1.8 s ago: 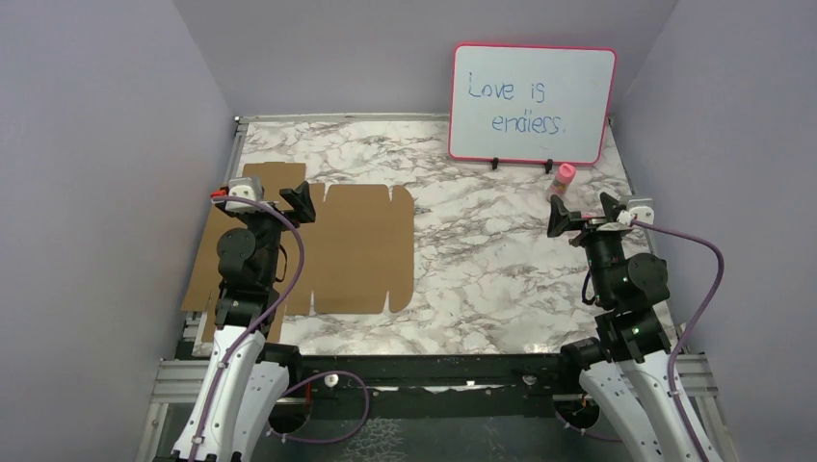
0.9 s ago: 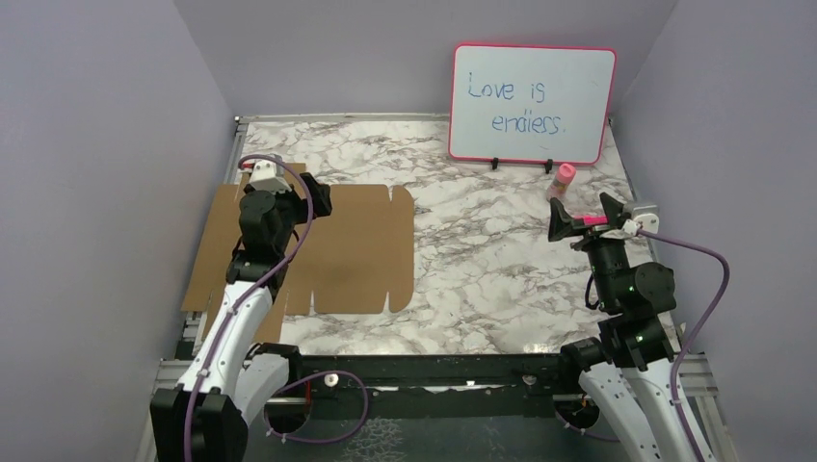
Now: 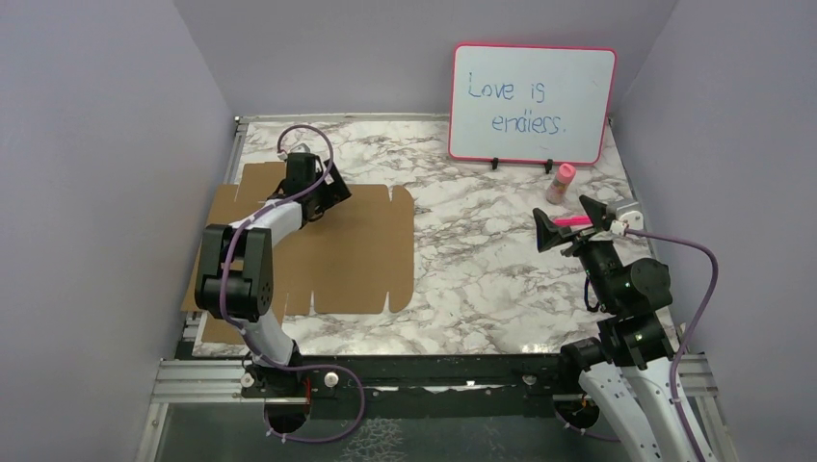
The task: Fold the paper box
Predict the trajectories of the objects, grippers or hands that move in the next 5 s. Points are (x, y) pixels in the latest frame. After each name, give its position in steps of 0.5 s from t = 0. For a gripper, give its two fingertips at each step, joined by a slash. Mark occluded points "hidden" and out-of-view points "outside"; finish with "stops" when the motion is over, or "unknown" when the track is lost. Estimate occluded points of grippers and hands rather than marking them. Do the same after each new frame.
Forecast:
flat brown cardboard box blank: (303, 250) (306, 249) (327, 241) (326, 242) (325, 243) (325, 243) (325, 243) (325, 243) (335, 242) (349, 242) (360, 248)
robot's left gripper: (318, 205)/(347, 190) (334, 206)/(362, 194) (382, 210)/(412, 206) (371, 201)/(402, 197) (317, 219)/(349, 206) (315, 241)/(345, 226) (317, 247)/(346, 230) (319, 248)/(347, 230) (326, 244)/(354, 228) (346, 235)/(374, 221) (349, 221)/(377, 208)
robot's right gripper: (536, 207)/(579, 194) (536, 207)/(578, 194) (535, 208)/(578, 194) (505, 204)/(540, 189) (457, 218)/(476, 211) (437, 197)/(449, 195) (427, 201)/(438, 200) (431, 203)/(434, 202) (444, 217)/(444, 217) (472, 242)/(472, 242) (480, 266)/(488, 267)

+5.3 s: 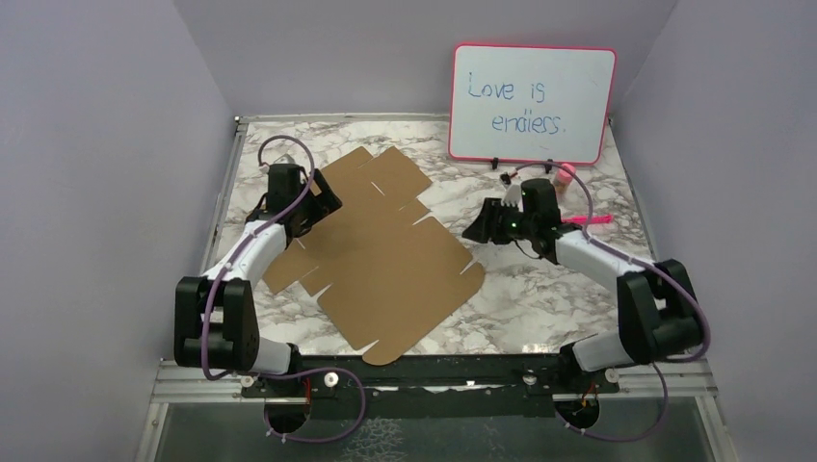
flat brown cardboard box blank: (368, 251) (366, 252) (366, 253) (374, 256) (382, 256) (390, 256) (394, 255) (397, 259) stops
robot's left gripper: (312, 219)/(341, 201) (306, 240)/(334, 221) (313, 246)/(340, 227) (324, 237)/(350, 219) (352, 229)/(379, 215) (331, 204)/(359, 191) (315, 195)/(346, 186) (313, 200)/(344, 192) (316, 201)/(346, 192) (313, 170)/(340, 160) (324, 176)/(348, 165)
robot's right gripper: (464, 234)/(477, 234) (445, 230)/(456, 230) (441, 234)/(447, 235) (450, 248)/(452, 249) (465, 265)/(468, 265) (460, 223)/(470, 222) (438, 206)/(450, 205) (436, 220)/(449, 219) (450, 235)/(467, 233) (441, 181)/(463, 178) (429, 196)/(447, 196)

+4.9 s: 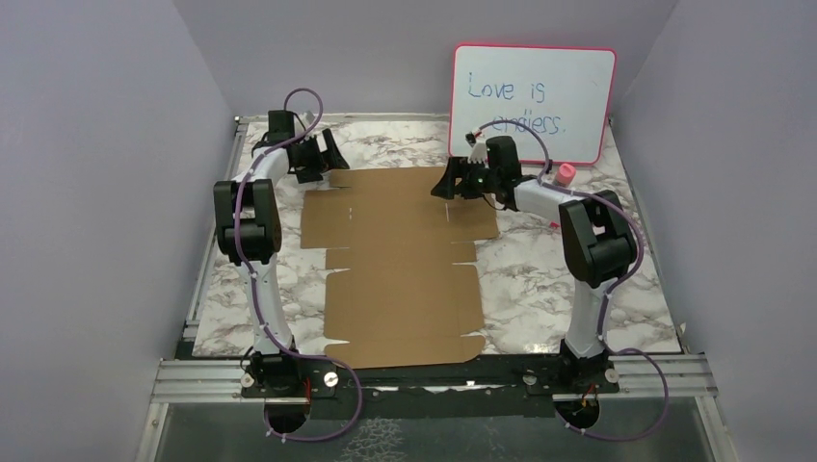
flat brown cardboard box blank: (401, 263) (403, 265) (410, 271) (416, 277) stops
robot's left gripper: (323, 176)/(347, 166) (328, 179)/(351, 169) (339, 199)/(361, 188) (335, 198)/(359, 186) (338, 191)/(357, 181) (352, 190)/(360, 186) (357, 186)/(369, 182) (359, 183)/(376, 181) (349, 165)/(374, 162) (371, 174)/(396, 172) (381, 193)/(404, 190)
robot's right gripper: (432, 193)/(451, 191) (429, 206)/(447, 207) (440, 219)/(459, 219) (444, 201)/(466, 199) (437, 193)/(456, 191) (432, 197)/(449, 196) (429, 198)/(445, 197) (428, 198)/(445, 197) (429, 195)/(447, 193) (446, 185)/(471, 185) (454, 182)/(480, 184)

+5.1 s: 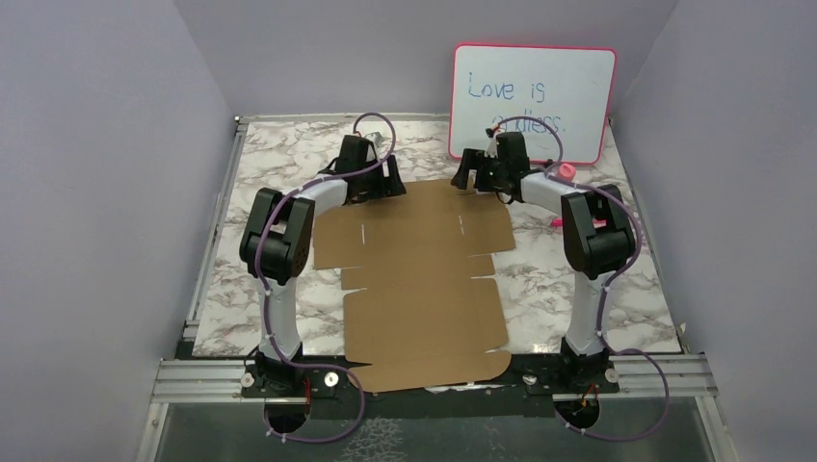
robot's left gripper: (382, 194)/(405, 190) (383, 193)/(406, 190) (384, 192)/(406, 189) (384, 192)/(407, 189) (386, 191)/(408, 189) (383, 189)/(407, 186) (354, 216)/(382, 208) (303, 230)/(332, 216) (301, 246)/(325, 230) (311, 242)/(327, 232) (314, 232)/(326, 225)
robot's right gripper: (453, 183)/(479, 185) (450, 184)/(474, 187) (448, 182)/(469, 185) (438, 178)/(455, 180) (427, 183)/(444, 184) (436, 176)/(455, 175) (425, 224)/(443, 222) (416, 242)/(432, 238) stops

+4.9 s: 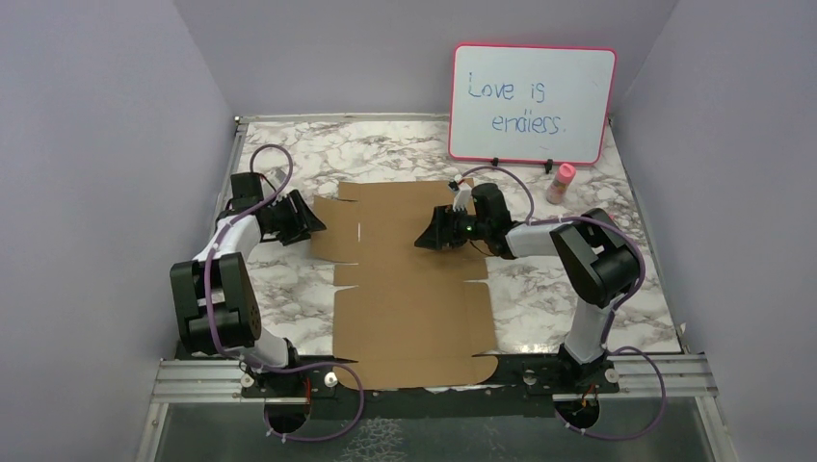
robot's left gripper: (312, 233)/(325, 225) (323, 236)/(332, 233) (328, 230)/(332, 230) (334, 239)/(336, 239) (351, 229)/(353, 230) (363, 232)/(367, 235) (359, 225)/(375, 234) (333, 227)/(365, 234) (316, 267)/(349, 257) (331, 273)/(356, 261) (340, 270)/(353, 264)

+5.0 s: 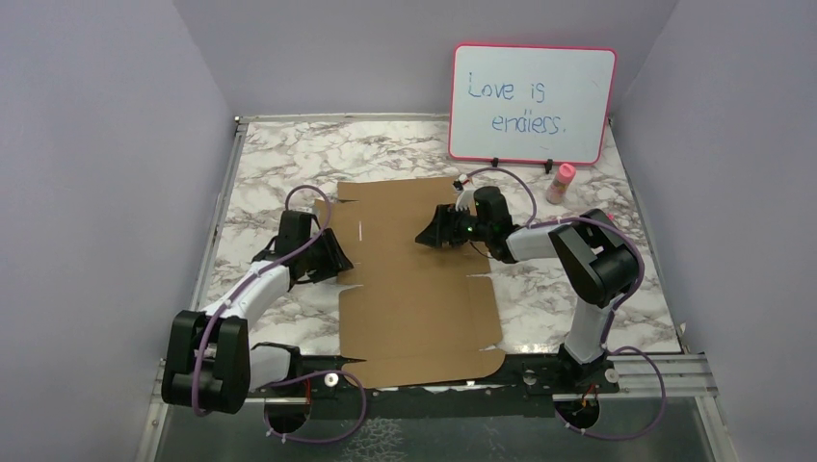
robot's left gripper: (340, 271)/(353, 264) (346, 263)/(356, 258) (360, 258)/(371, 255) (336, 268)/(351, 261) (336, 273)/(348, 266) (344, 267)/(350, 263) (362, 261)/(368, 259) (364, 263)/(372, 261) (348, 235)/(366, 231) (382, 240)/(406, 238) (392, 248)/(416, 247)
robot's right gripper: (416, 239)/(433, 236) (416, 239)/(433, 236) (416, 239)/(433, 236) (416, 239)/(433, 236) (416, 239)/(433, 236) (417, 239)/(433, 236) (416, 239)/(433, 236) (416, 239)/(433, 236) (421, 233)/(439, 228) (452, 246)/(480, 243) (472, 262)/(499, 265)

